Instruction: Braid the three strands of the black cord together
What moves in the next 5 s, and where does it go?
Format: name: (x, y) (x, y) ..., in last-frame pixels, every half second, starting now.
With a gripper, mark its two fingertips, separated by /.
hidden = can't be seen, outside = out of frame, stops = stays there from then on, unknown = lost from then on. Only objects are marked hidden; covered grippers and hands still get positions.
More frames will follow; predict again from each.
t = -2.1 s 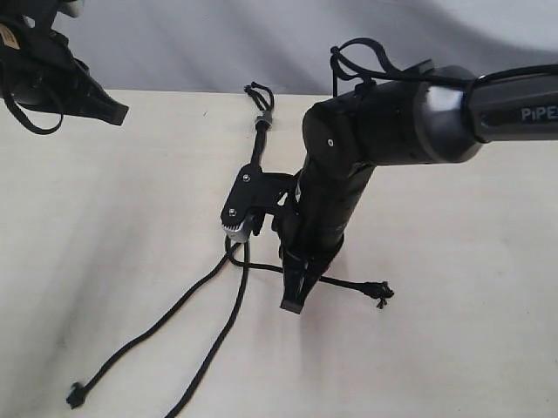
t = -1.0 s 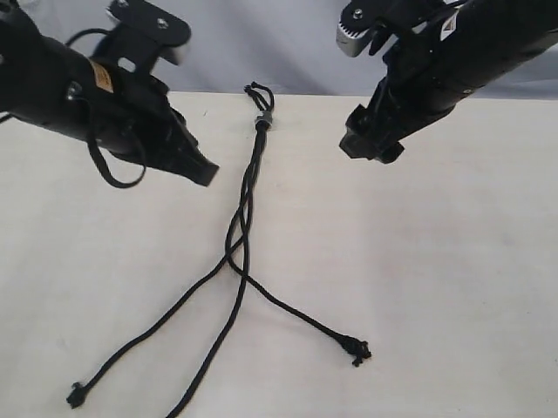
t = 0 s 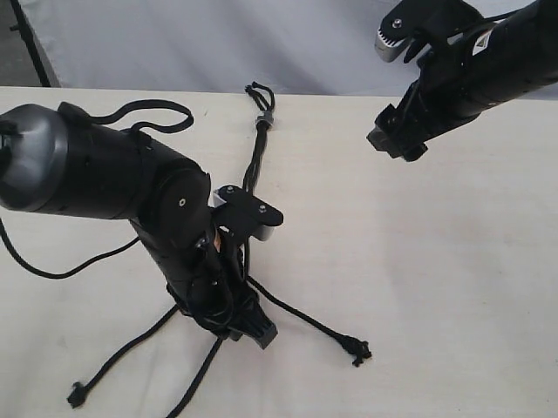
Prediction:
black three-strand cord: (235, 261) (231, 258) (227, 254) (229, 260) (235, 270) stops
left gripper: (268, 341)/(230, 335) (237, 331)/(214, 324) (206, 322)/(197, 313) (209, 345)/(209, 336) (231, 381)/(234, 372) (237, 374)/(238, 366) (182, 246)/(180, 239) (119, 131)/(116, 126) (110, 125)/(107, 121) (100, 120)/(98, 116) (101, 120)/(98, 116)
right gripper: (377, 145)/(414, 156) (376, 143)/(413, 154) (374, 141)/(412, 152) (374, 142)/(411, 153) (374, 146)/(410, 155) (372, 152)/(408, 161) (329, 193)/(369, 199) (256, 278)/(298, 282) (229, 348)/(269, 349) (202, 416)/(240, 416) (190, 406)/(223, 405)

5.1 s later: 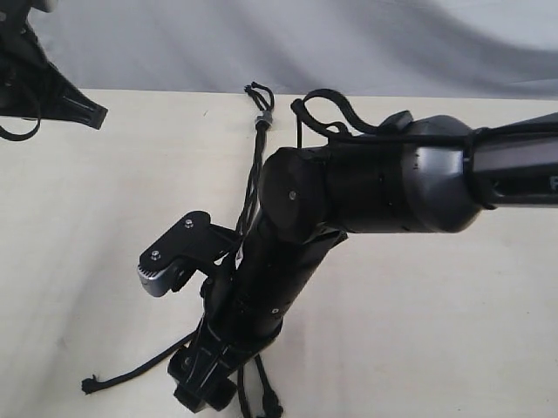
black three-strand cord: (234, 272) (234, 272) (234, 271) (233, 269) (228, 266) (225, 265) (224, 267) stops
right gripper: (187, 404)/(220, 403) (191, 416)/(224, 416) (200, 416)/(228, 416) (211, 416)/(233, 416) (231, 413)/(242, 407) (239, 412)/(243, 405) (229, 416)/(233, 413) (240, 408)/(243, 403) (259, 389)/(262, 381) (264, 377)/(274, 359) (268, 283)/(293, 260)

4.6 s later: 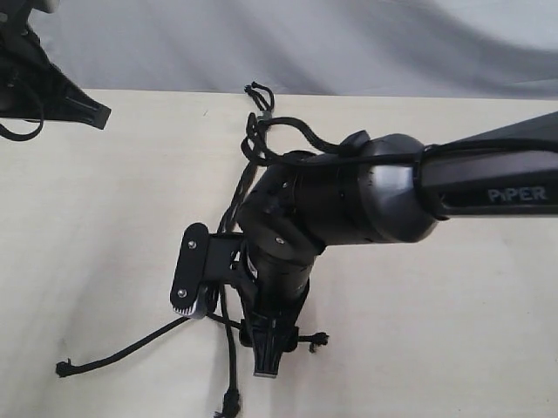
left gripper: (105, 121)/(102, 117) (105, 121)/(102, 117) (105, 116)/(102, 111) (91, 71)/(89, 64) (83, 44)/(81, 35) (83, 44)/(81, 35) (83, 44)/(81, 35) (83, 44)/(81, 35) (73, 51)/(72, 42) (57, 64)/(56, 55) outside
right gripper: (264, 375)/(277, 354) (269, 260)/(296, 237) (367, 206)/(377, 197) (372, 273)/(379, 275) (387, 323)/(391, 333) (406, 336)/(406, 350) outside outside outside outside outside

